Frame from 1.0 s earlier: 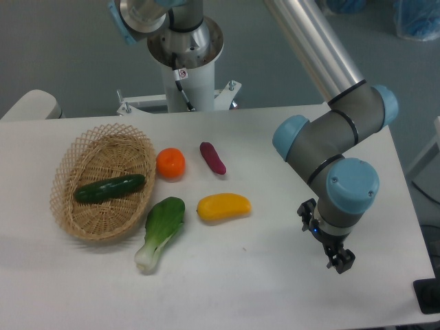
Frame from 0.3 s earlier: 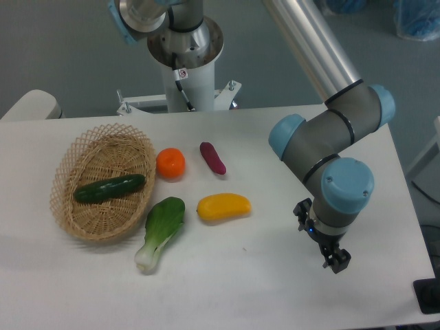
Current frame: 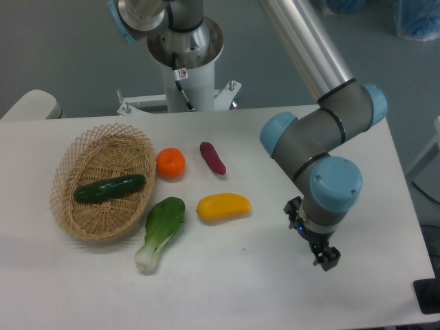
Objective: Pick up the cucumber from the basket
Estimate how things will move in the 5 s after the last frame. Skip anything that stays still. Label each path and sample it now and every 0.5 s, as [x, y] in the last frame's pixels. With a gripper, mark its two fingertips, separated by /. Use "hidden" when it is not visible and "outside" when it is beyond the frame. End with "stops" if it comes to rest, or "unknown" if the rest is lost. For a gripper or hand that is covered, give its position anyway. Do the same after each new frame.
dark green cucumber: [109, 188] [109, 188] [109, 188] [109, 188] [109, 188] [109, 188] [109, 188] [107, 184] [111, 182] [142, 193] [198, 215]
gripper: [318, 261]/[295, 228] [282, 253]/[259, 221] [228, 228]/[206, 197] [166, 209]/[147, 178] [113, 190]/[94, 160] [102, 194]/[82, 166] [102, 199]/[83, 171] [100, 196]/[92, 186] [97, 193]/[93, 188] [130, 202]/[125, 198] [194, 231]/[187, 227]

